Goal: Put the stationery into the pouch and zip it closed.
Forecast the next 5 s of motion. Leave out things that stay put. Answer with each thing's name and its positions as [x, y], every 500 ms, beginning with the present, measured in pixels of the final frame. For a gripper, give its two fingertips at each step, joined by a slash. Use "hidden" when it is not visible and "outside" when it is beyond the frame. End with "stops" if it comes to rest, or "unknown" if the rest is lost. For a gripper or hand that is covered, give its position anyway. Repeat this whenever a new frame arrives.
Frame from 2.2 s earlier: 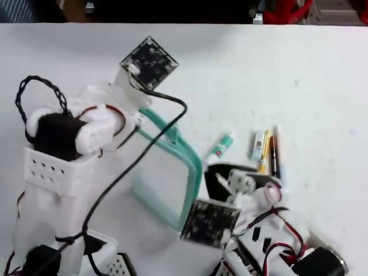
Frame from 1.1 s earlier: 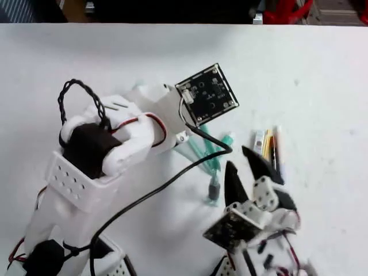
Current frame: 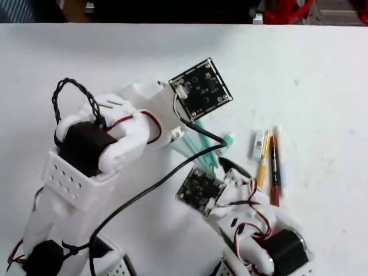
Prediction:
translucent teal zipper pouch: [175, 137] [177, 134] [176, 133] [157, 137] [150, 124] [127, 129] [130, 139] [151, 152] [150, 153] [148, 152] [138, 139]
left gripper: [194, 123]/[191, 120] [188, 114]/[183, 106] [186, 118]/[152, 83] [138, 127]/[84, 93] [94, 147]/[84, 141] [134, 151]/[105, 129] [145, 140]/[114, 116] [137, 121]/[114, 101] [145, 145]/[109, 126] [153, 165]/[108, 145] [153, 161]/[122, 137]
right gripper: [208, 164]/[218, 157] [209, 168]/[218, 159] [206, 159]/[215, 150] [191, 133]/[199, 125] [170, 108]/[176, 101] [144, 122]/[150, 116] [136, 133]/[142, 128] [141, 143]/[147, 137] [136, 136]/[141, 130] [129, 130]/[135, 124] [125, 128]/[131, 122]

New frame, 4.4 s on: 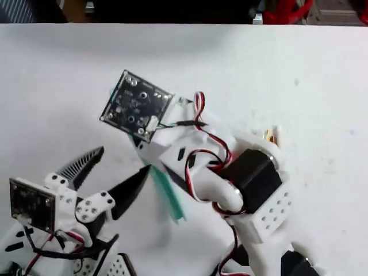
translucent teal zipper pouch: [149, 154] [141, 146] [125, 112] [123, 109] [123, 103] [186, 112] [213, 121] stops
left gripper: [151, 164]/[104, 147] [162, 168]/[125, 138] [118, 135]/[112, 135] [117, 136]/[111, 135] [120, 133]/[114, 132] [127, 143]/[119, 140] [151, 148]/[119, 141] [149, 150]/[125, 144] [155, 154]/[144, 155] [151, 149]/[141, 151] [149, 147]/[139, 148]
right gripper: [131, 130]/[137, 124] [122, 130]/[128, 124] [135, 118]/[141, 112] [128, 84]/[133, 79] [113, 63]/[118, 59] [177, 29]/[188, 21] [181, 53]/[205, 39] [279, 78]/[301, 68] [290, 121]/[309, 113] [283, 126]/[299, 118] [276, 130]/[288, 123]

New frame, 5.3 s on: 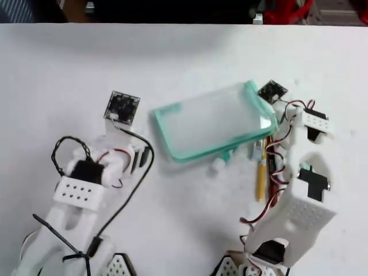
translucent teal zipper pouch: [214, 122] [202, 116] [178, 111] [159, 111] [147, 118] [147, 122] [144, 123] [141, 124] stops
left gripper: [149, 147]/[139, 148] [156, 149]/[136, 147] [162, 161]/[129, 145] [171, 172]/[137, 150] [156, 158]/[130, 141] [141, 141]/[132, 141] [137, 139]/[128, 140] [132, 138]/[125, 138] stops
right gripper: [274, 131]/[281, 125] [258, 112]/[264, 108] [207, 118]/[213, 113] [164, 133]/[170, 127] [151, 148]/[158, 141] [185, 144]/[213, 119] [201, 159]/[220, 143] [216, 175]/[227, 167] [225, 184]/[231, 181] stops

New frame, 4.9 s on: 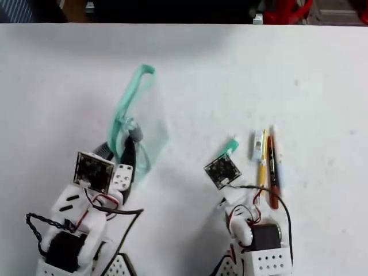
green and white glue stick: [225, 155] [225, 155] [225, 155] [225, 155] [225, 155] [225, 155] [225, 154] [223, 151] [201, 113] [167, 50] [149, 39]
right gripper: [225, 184]/[231, 181] [225, 184]/[231, 181] [205, 193]/[209, 189] [223, 174]/[230, 169] [241, 154]/[252, 149] [230, 140]/[249, 138] [223, 143]/[242, 146] [223, 141]/[238, 146] [197, 106]/[213, 105] [156, 49]/[177, 40] [136, 38]/[158, 28]

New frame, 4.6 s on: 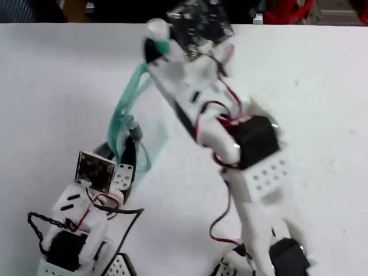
green and white glue stick: [160, 38] [146, 40] [133, 41] [139, 45] [145, 56] hidden hidden hidden hidden hidden hidden
light blue eraser: hidden hidden hidden hidden hidden hidden [258, 145] [258, 145] [256, 146] [254, 147] [225, 127]
left gripper: [129, 137]/[122, 137] [129, 137]/[122, 137] [129, 137]/[122, 137] [134, 138]/[124, 138] [139, 140]/[126, 138] stops
right gripper: [147, 38]/[170, 28] [134, 39]/[155, 28] [120, 39]/[140, 29] [128, 45]/[148, 38] [151, 54]/[174, 45] [214, 77]/[238, 69] [269, 132]/[287, 130] [257, 141]/[273, 141] [249, 141]/[264, 141] [246, 141]/[260, 141] [220, 119]/[232, 117]

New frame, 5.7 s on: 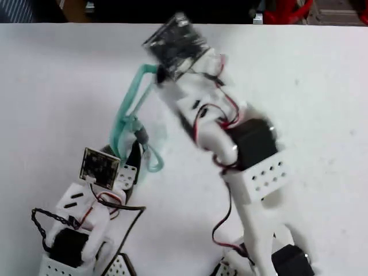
light blue eraser: [160, 78] [145, 57] hidden hidden hidden hidden hidden hidden hidden hidden hidden
yellow pen: hidden [263, 164] [263, 164] [263, 164] hidden [263, 164] [258, 153] [235, 117] [172, 58] [147, 57] hidden
left gripper: [137, 140]/[126, 138] [137, 140]/[126, 138] [137, 139]/[126, 138] [137, 139]/[126, 138] [137, 139]/[126, 138] [137, 139]/[126, 138] [137, 139]/[126, 138] [140, 140]/[127, 138] [147, 144]/[129, 137] stops
right gripper: [159, 67]/[170, 62] [138, 50]/[150, 44] [136, 59]/[153, 49] [165, 75]/[186, 63] [210, 90]/[231, 82] [242, 127]/[259, 124] [249, 131]/[261, 129] [227, 95]/[235, 92] [164, 30]/[178, 24] [142, 38]/[162, 32] [144, 52]/[176, 44]

